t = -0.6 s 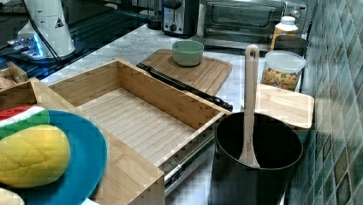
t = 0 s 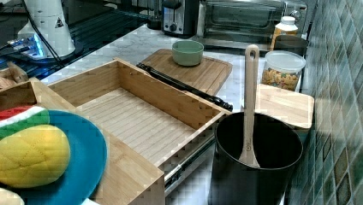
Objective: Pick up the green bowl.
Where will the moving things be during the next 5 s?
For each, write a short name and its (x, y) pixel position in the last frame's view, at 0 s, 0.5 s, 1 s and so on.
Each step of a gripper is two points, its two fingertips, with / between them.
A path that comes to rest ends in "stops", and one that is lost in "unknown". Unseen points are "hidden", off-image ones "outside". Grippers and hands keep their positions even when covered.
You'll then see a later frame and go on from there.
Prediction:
green bowl: (188, 53) (188, 53) (188, 53) (188, 53) (188, 53) (188, 53) (188, 53) (188, 53) (189, 53) (188, 47) (186, 37)
black robot gripper: outside outside outside (171, 25)/(199, 23) (170, 31)/(198, 28) (167, 39)/(194, 37) (164, 50)/(189, 49) (167, 53)/(184, 52) (170, 56)/(179, 55) (169, 51)/(175, 50) (167, 42)/(172, 41)

